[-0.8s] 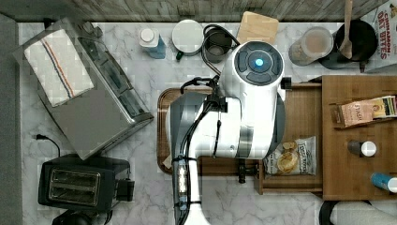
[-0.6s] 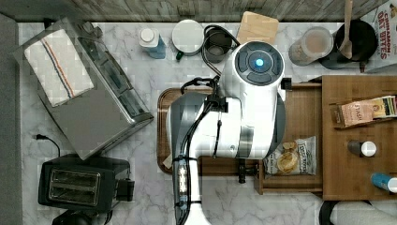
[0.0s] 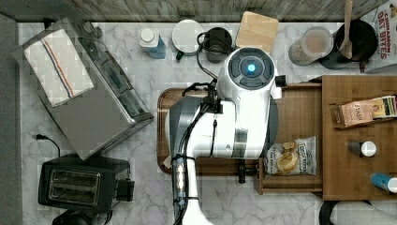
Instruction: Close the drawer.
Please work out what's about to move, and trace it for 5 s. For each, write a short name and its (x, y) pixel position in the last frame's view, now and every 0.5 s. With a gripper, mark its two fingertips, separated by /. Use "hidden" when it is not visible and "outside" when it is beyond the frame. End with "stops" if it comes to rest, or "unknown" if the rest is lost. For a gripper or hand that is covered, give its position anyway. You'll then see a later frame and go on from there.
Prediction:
wooden drawer with black handle: (289, 137) (289, 137) (289, 137) (289, 137) (289, 137) (289, 137) (291, 137) (302, 137) (326, 137) (343, 137) (349, 137)
bag of potato chips: (290, 157) (290, 157) (290, 157) (290, 157) (290, 157) (290, 157) (291, 157) (302, 157) hidden hidden hidden
gripper: (231, 104)/(226, 101) (228, 106)/(223, 104) (215, 109)/(210, 108) (215, 117)/(210, 117) (215, 122)/(210, 122) (218, 130)/(213, 129) (231, 130)/(227, 131) (249, 131)/(244, 132) (273, 129)/(268, 129) (298, 128)/(294, 128) (298, 127)/(293, 127)

